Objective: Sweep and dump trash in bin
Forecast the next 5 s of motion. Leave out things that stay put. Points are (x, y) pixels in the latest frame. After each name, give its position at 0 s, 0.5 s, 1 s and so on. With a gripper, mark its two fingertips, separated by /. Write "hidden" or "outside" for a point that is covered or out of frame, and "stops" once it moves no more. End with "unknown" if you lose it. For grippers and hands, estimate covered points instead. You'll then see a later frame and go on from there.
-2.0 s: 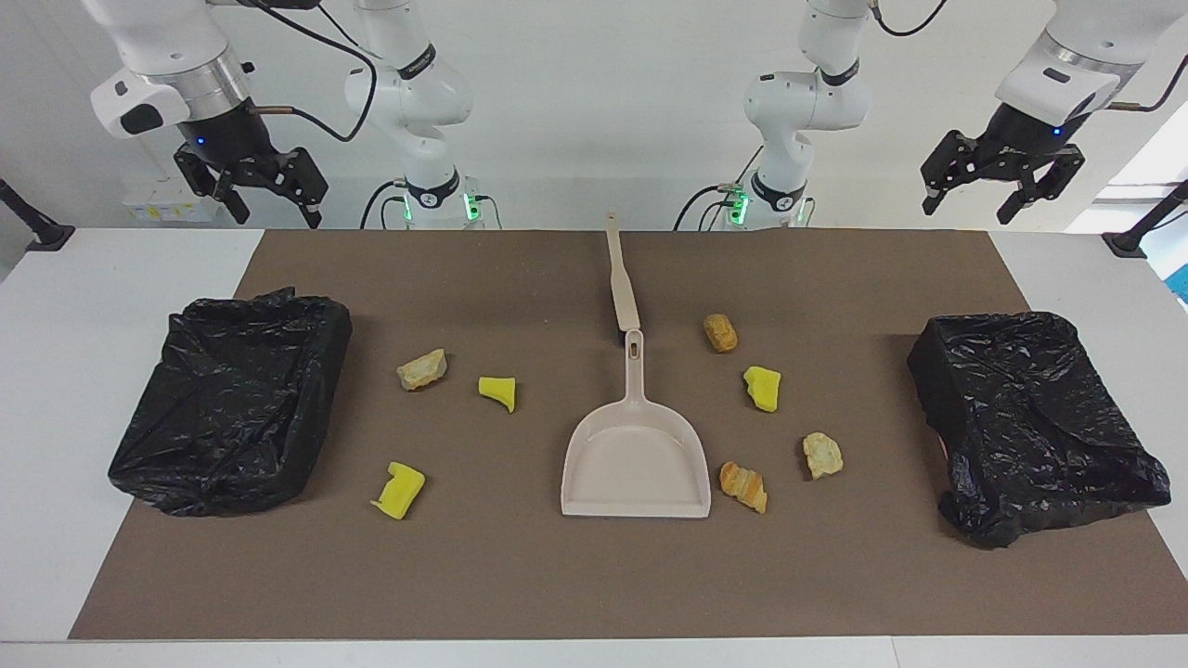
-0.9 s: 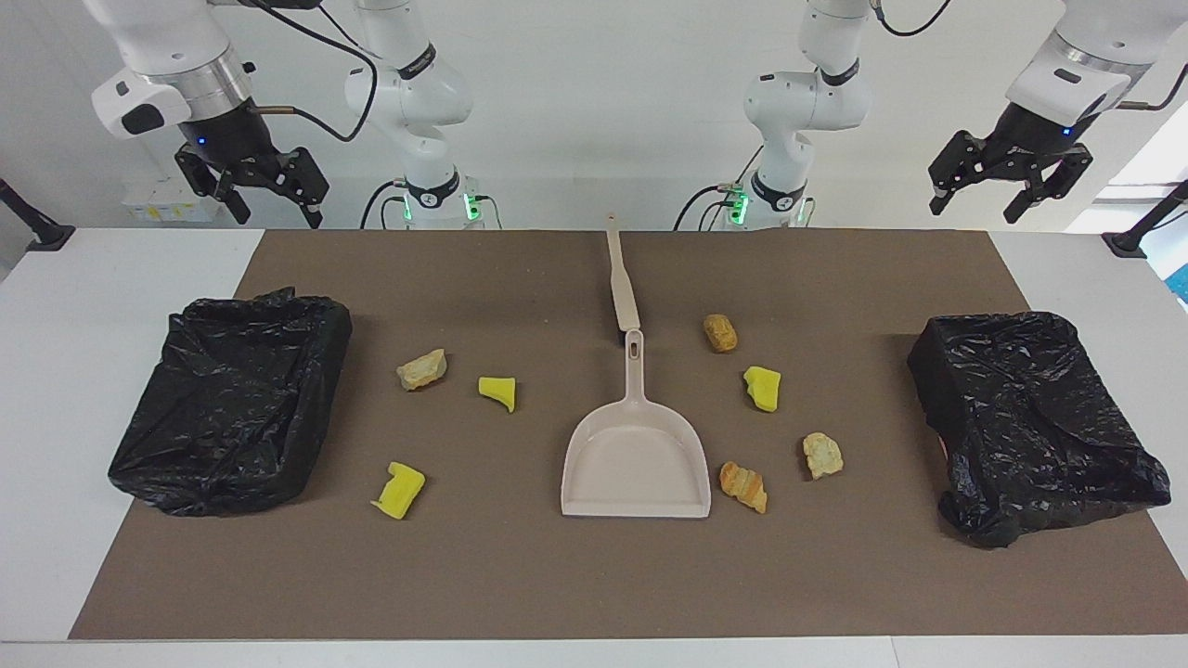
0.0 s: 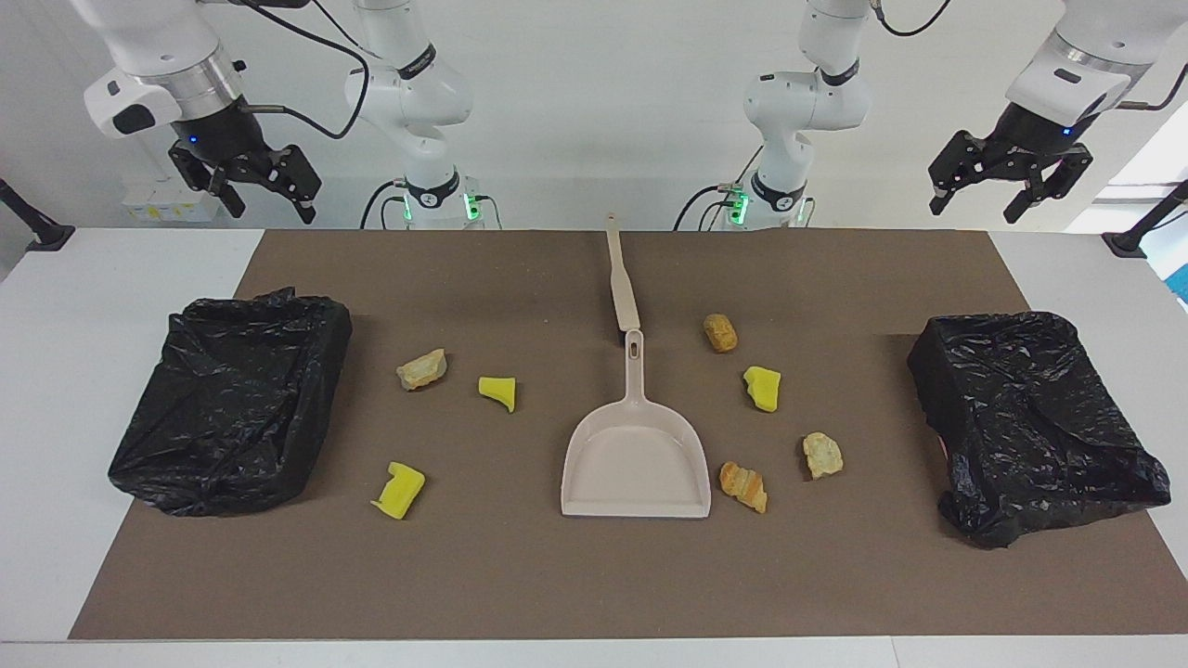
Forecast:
beige dustpan: (635, 447) (635, 447) (635, 447) (635, 447) (635, 447) (635, 447) (635, 447) (635, 447) (634, 445) (622, 445) (610, 443)
robot's left gripper: (941, 210)/(1010, 216) (941, 210)/(1010, 216) (940, 210)/(1009, 216) (940, 210)/(1009, 216) (939, 209)/(1008, 216) (861, 204)/(929, 213) (762, 208)/(824, 214) (687, 217)/(741, 219) (672, 211)/(724, 212) (667, 213)/(717, 213) (642, 224)/(689, 223)
robot's right gripper: (242, 212)/(308, 218) (243, 197)/(308, 203) (252, 204)/(317, 209) (291, 252)/(355, 252) (368, 311)/(428, 314) (474, 362)/(532, 368) (557, 366)/(615, 372) (594, 364)/(647, 368) (604, 363)/(640, 365) (612, 367)/(629, 365) (568, 373)/(585, 367)

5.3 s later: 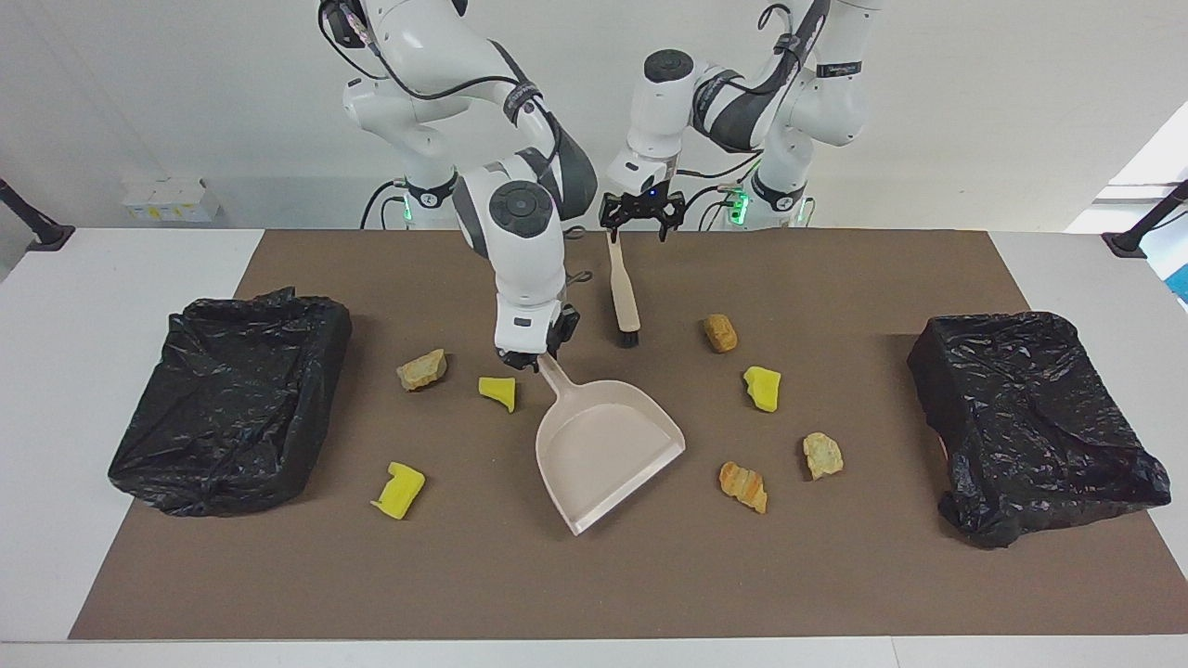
beige dustpan: (603, 442) (603, 401) (591, 379) (572, 379) (563, 373) (574, 368) (580, 366) stops
beige hand brush: (622, 286) (622, 286) (622, 286) (622, 286) (627, 284) (659, 294) (725, 320) (763, 331) (783, 336) (727, 333) (667, 323)
brown bread roll: (720, 332) (720, 332) (720, 332) (720, 332) (720, 332) (720, 332) (720, 332) (720, 332) (720, 332) (689, 327) (640, 319)
yellow sponge piece: (761, 388) (761, 388) (761, 388) (761, 388) (761, 388) (761, 388) (761, 388) (761, 388) (760, 388) (722, 393) (668, 399)
robot's left gripper: (614, 241)/(658, 240) (602, 251)/(645, 249) (597, 245)/(637, 244) (602, 246)/(628, 245) (614, 243)/(626, 243) (644, 249)/(656, 247) (698, 274)/(710, 271) (742, 289)/(754, 284) (750, 292)/(761, 287) (701, 290)/(713, 287) (648, 275)/(660, 274)
robot's right gripper: (534, 368)/(550, 359) (517, 367)/(525, 351) (506, 364)/(509, 348) (484, 366)/(488, 349) (472, 366)/(475, 349) (494, 365)/(495, 349) (499, 365)/(499, 349) stops

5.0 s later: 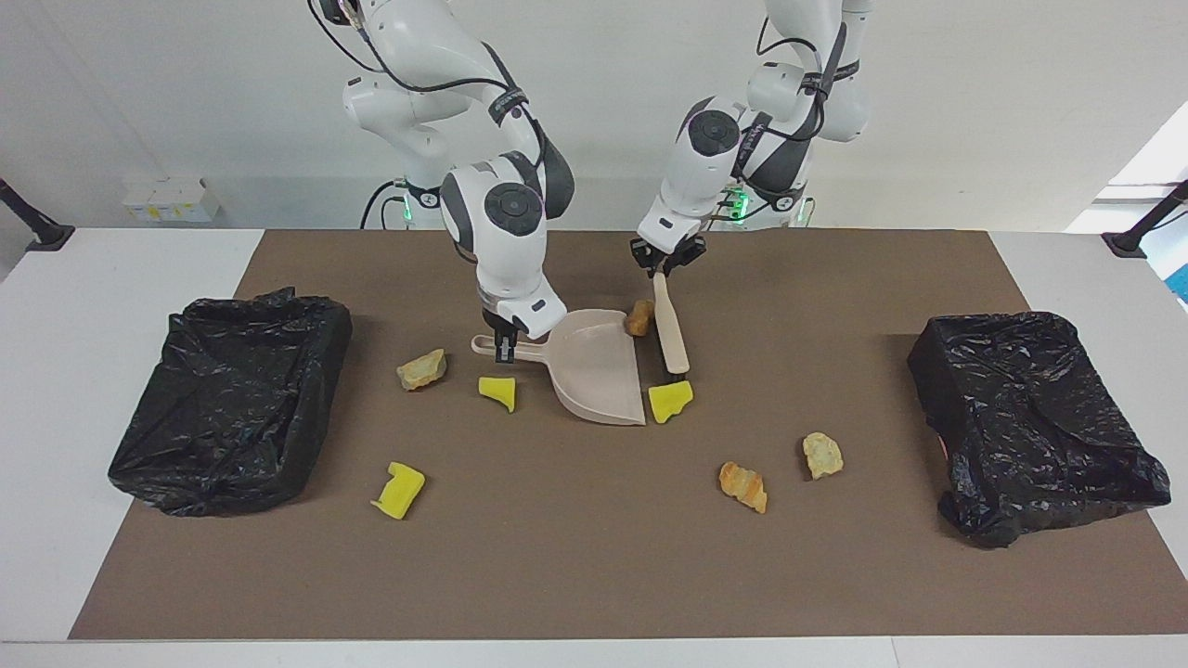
beige hand brush: (668, 323) (643, 321) (661, 306) (676, 296) (646, 306) (631, 307) (685, 347) (756, 407) (780, 448) (761, 457) (705, 421)
brown bread roll: (640, 319) (633, 323) (637, 323) (637, 323) (614, 327) (600, 330) stops
striped croissant piece: (742, 486) (742, 486) (742, 486) (742, 486) (742, 486) (742, 486) (742, 486) (742, 486) (742, 485) (733, 476) (695, 444)
robot's left gripper: (650, 276)/(662, 275) (622, 269)/(634, 269) (626, 260)/(637, 256) (638, 254)/(648, 248) (615, 258)/(627, 255) (606, 254)/(618, 253) (670, 290)/(683, 291) (753, 346)/(768, 347) (793, 394)/(807, 399) (787, 402)/(801, 407) (738, 374)/(751, 382)

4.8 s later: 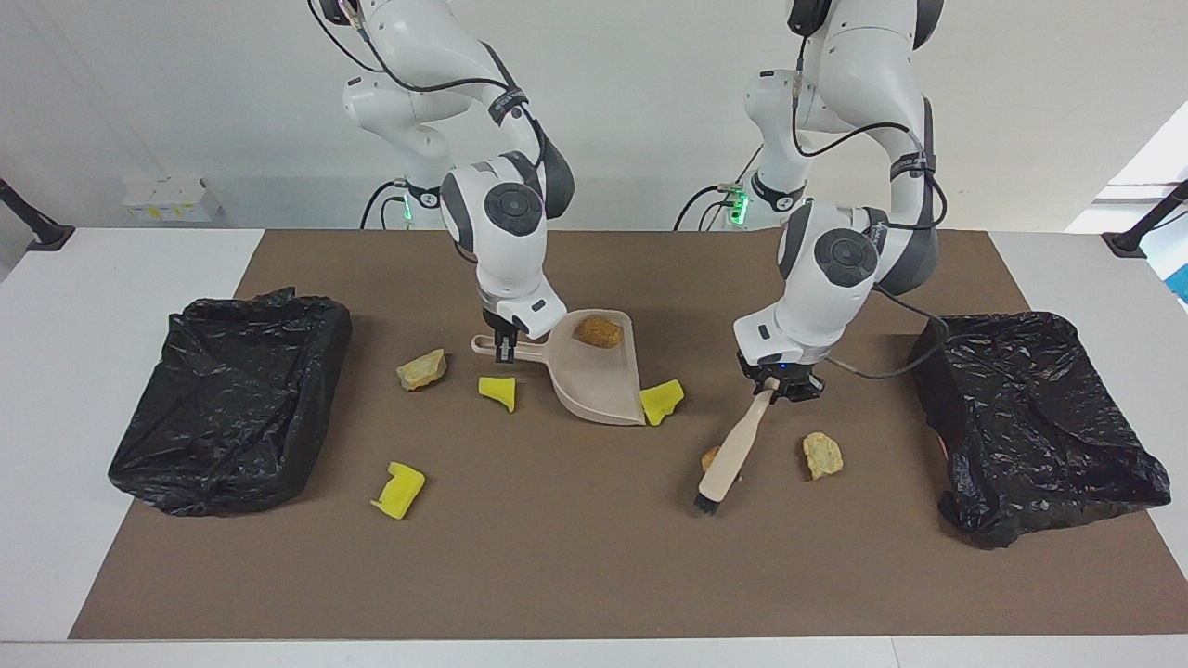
beige hand brush: (733, 447) (673, 390) (637, 360) (674, 366) (793, 407) (881, 433) (843, 428) (727, 388) (644, 347) (638, 340) (672, 315)
yellow sponge piece: (661, 401) (646, 384) (613, 367) (613, 367) (613, 367) (613, 367) (613, 367) (606, 363) (574, 345) stops
striped croissant piece: (722, 466) (663, 418) (652, 398) (675, 395) (671, 395) (668, 395) (668, 395) (657, 391) (603, 369) stops
pale bread chunk: (822, 455) (822, 455) (822, 455) (822, 455) (822, 455) (822, 455) (799, 445) (698, 406) (624, 379) stops
robot's left gripper: (760, 393)/(773, 400) (708, 344)/(719, 352) (662, 305)/(674, 312) (672, 303)/(685, 308) (783, 344)/(798, 346) (873, 377)/(888, 376) (842, 372)/(856, 373) (731, 331)/(744, 335) (652, 292)/(665, 296) (635, 284)/(649, 286) (661, 256)/(675, 256)

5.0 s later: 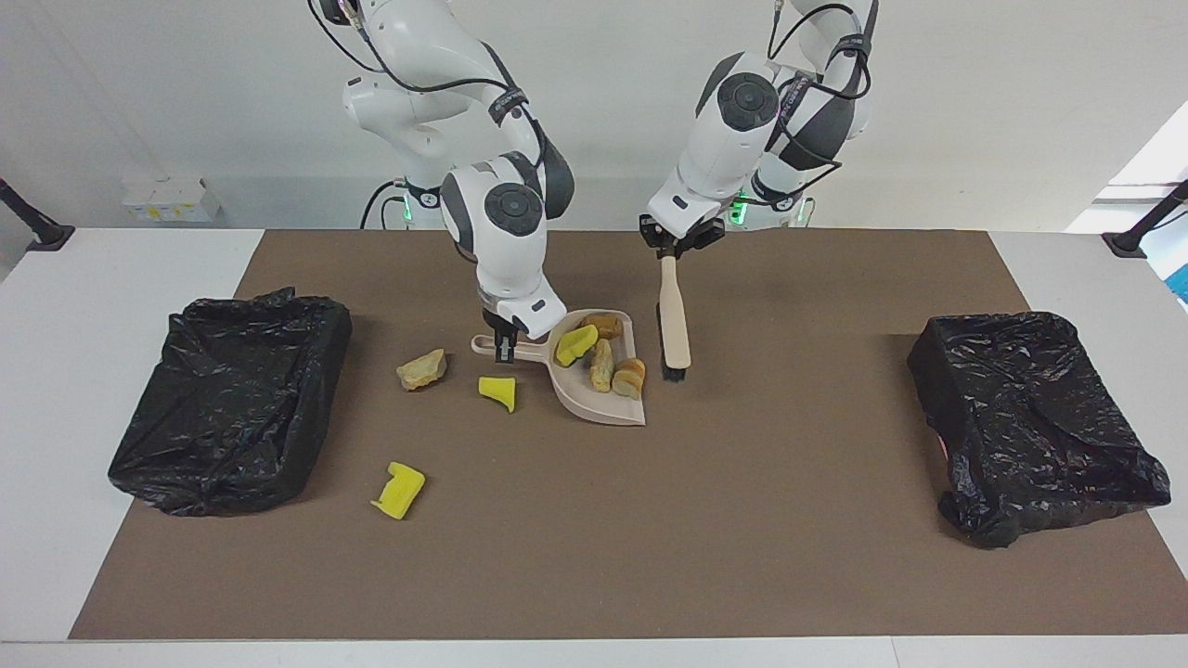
beige dustpan: (585, 364) (584, 364) (580, 365) (547, 369) (492, 359) (397, 347) (287, 341) (201, 345) (162, 362) (144, 362) (140, 354)
beige hand brush: (672, 315) (675, 294) (655, 269) (641, 253) (634, 254) stops
brown bread roll: (600, 327) (599, 327) (595, 328) (568, 328) (519, 315) (432, 303) (333, 300) (254, 307) (226, 327) (237, 342) (238, 348)
yellow sponge piece: (575, 343) (575, 344) (572, 347) (540, 348) (486, 338) (393, 326) (288, 320) (207, 321) (185, 342) (178, 349) (189, 350)
striped croissant piece: (601, 366) (600, 366) (597, 369) (564, 371) (510, 361) (415, 348) (304, 340) (219, 345) (218, 373) (238, 384) (241, 382)
pale bread chunk: (627, 379) (627, 379) (624, 382) (593, 384) (544, 371) (452, 361) (341, 357) (255, 368) (249, 389) (257, 397) (254, 397)
robot's left gripper: (660, 256)/(674, 257) (662, 240)/(674, 240) (640, 225)/(652, 224) (625, 213)/(636, 212) (619, 214)/(630, 213) (617, 217)/(628, 216) (602, 226)/(638, 224) (630, 268)/(677, 270) (699, 283)/(755, 289) (794, 258)/(860, 265) (869, 223)/(939, 230)
robot's right gripper: (505, 362)/(505, 347) (505, 362)/(505, 347) (503, 363)/(504, 347) (457, 372)/(459, 355) (400, 365)/(403, 348) (289, 352)/(294, 334) (175, 331)/(183, 314) (70, 320)/(83, 304) (32, 314)/(46, 296) (22, 308)/(37, 290) (14, 289)/(26, 270)

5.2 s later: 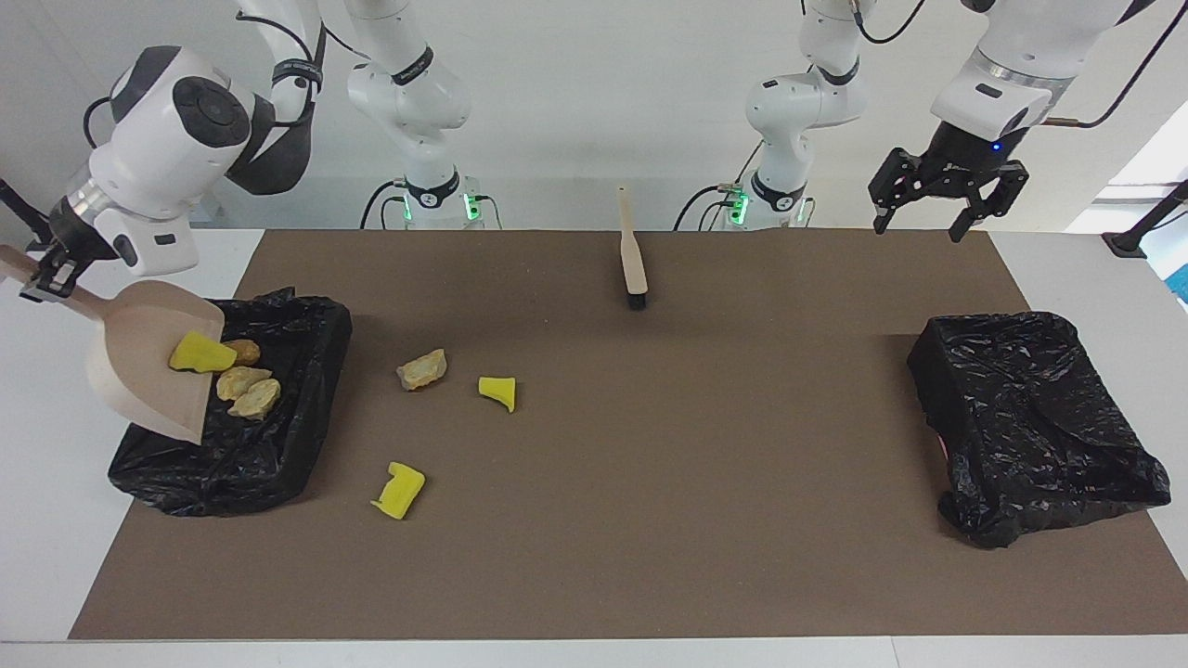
beige dustpan: (141, 351) (137, 347) (141, 352) (139, 359) (132, 356) (132, 351) (118, 345) (144, 330) (223, 346) (318, 378) (379, 393)
yellow sponge piece: (201, 353) (197, 349) (202, 354) (196, 359) (189, 356) (199, 358) (203, 375) (190, 399) (184, 416) stops
robot's left gripper: (883, 229)/(954, 235) (901, 229)/(972, 234) (922, 230)/(996, 233) (919, 226)/(992, 231) (914, 219)/(985, 224) (914, 217)/(985, 222) stops
robot's right gripper: (31, 295)/(41, 276) (26, 289)/(36, 271) (29, 291)/(40, 273) (21, 306)/(33, 289) (5, 312)/(13, 294) (17, 317)/(14, 296) outside/(3, 283) (0, 261)/(11, 244) (107, 269)/(127, 256) (252, 286)/(274, 279) (413, 302)/(433, 298)

